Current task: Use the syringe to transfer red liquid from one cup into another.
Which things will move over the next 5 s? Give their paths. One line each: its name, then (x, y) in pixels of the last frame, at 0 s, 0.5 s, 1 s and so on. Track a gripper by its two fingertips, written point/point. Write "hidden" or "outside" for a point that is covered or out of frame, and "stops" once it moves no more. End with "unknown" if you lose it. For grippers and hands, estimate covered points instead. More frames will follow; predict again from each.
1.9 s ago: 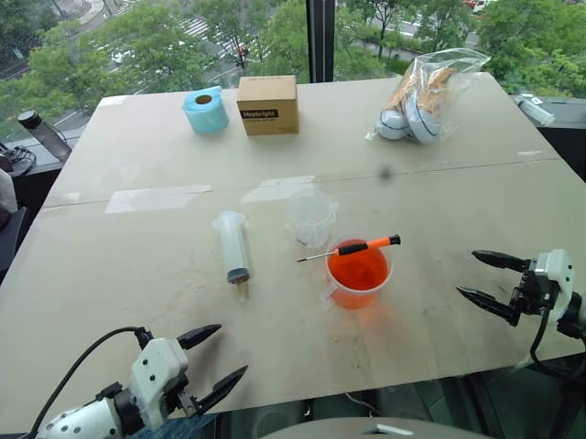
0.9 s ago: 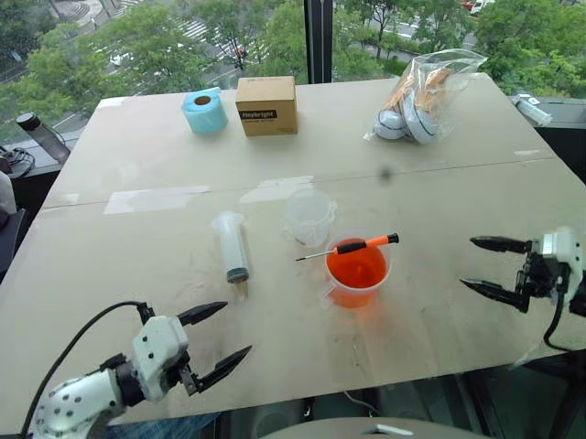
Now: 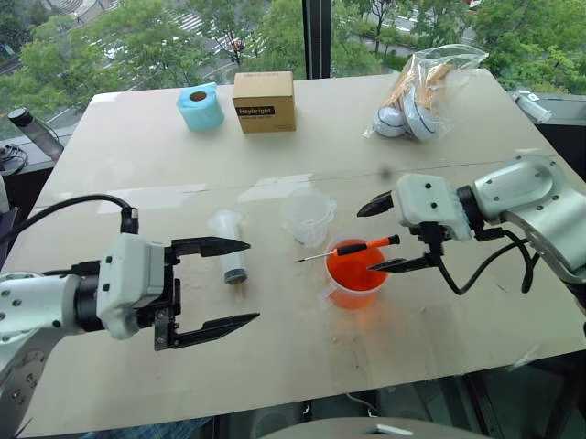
orange and black screwdriver: (353, 247) (351, 241) (349, 236) (409, 206) (470, 176) (479, 201) (487, 204) stops
large clear plastic syringe: (233, 250) (233, 250) (233, 250) (233, 250) (233, 250) (233, 250) (233, 250) (233, 250) (237, 245) (225, 177) (255, 98)
left gripper: (251, 246)/(260, 314) (263, 235)/(273, 302) (275, 224)/(286, 290) (289, 210)/(304, 273) (303, 197)/(323, 257) (310, 198)/(329, 255) (234, 192)/(268, 221) (225, 212)/(256, 224) (229, 218)/(255, 228) (217, 152)/(245, 161) (242, 70)/(278, 80)
right gripper: (357, 216)/(366, 268) (358, 223)/(364, 252) (358, 230)/(361, 241) (419, 205)/(418, 214) (480, 181)/(474, 187) (479, 207)/(473, 210) (425, 170)/(425, 210) (398, 179)/(405, 237) (396, 192)/(401, 252) (399, 174)/(402, 232) (410, 139)/(408, 192)

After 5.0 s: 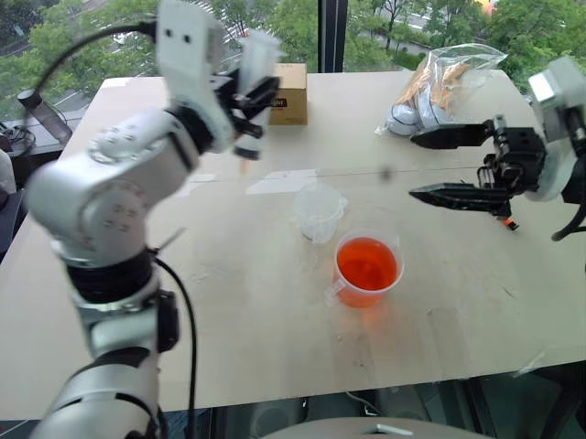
large clear plastic syringe: (255, 98) (308, 144) (362, 189) (384, 218) (385, 221) (387, 212) (389, 207) (394, 187) (359, 129) (340, 127) (332, 137)
left gripper: (242, 70)/(278, 80) (299, 116)/(334, 132) (355, 162)/(390, 185) (382, 190)/(415, 218) (383, 196)/(415, 224) (383, 187)/(416, 215) (382, 189)/(414, 217) (383, 170)/(418, 198) (346, 113)/(383, 134) (328, 112)/(362, 132) (321, 122)/(353, 140)
right gripper: (410, 139)/(408, 192) (418, 135)/(413, 183) (425, 131)/(418, 174) (411, 149)/(401, 193) (399, 168)/(393, 195) (398, 153)/(393, 175) (403, 142)/(400, 162) (451, 81)/(463, 95) (451, 59)/(460, 70) (412, 39)/(395, 55) (359, 61)/(334, 79)

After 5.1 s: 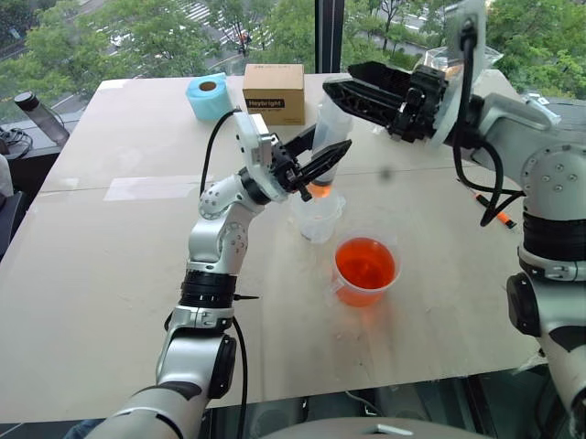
large clear plastic syringe: (331, 139) (330, 140) (332, 158) (328, 156) (320, 155) (307, 131) (309, 137) (312, 145) (312, 151) (281, 151) (228, 152)
left gripper: (320, 123)/(352, 141) (319, 124)/(351, 142) (322, 140)/(353, 156) (317, 138)/(349, 154) (309, 135)/(342, 152) (293, 115)/(323, 136) (297, 123)/(331, 134) (300, 129)/(334, 140) (300, 132)/(333, 143) (270, 130)/(304, 142) (219, 126)/(255, 142)
right gripper: (348, 68)/(322, 86) (334, 79)/(320, 95) (329, 111)/(316, 131) (325, 107)/(312, 125) (320, 105)/(307, 124) (324, 106)/(302, 128) (331, 86)/(327, 92) (317, 83)/(315, 89) (305, 95)/(303, 102) (357, 95)/(349, 104) (439, 102)/(425, 112)

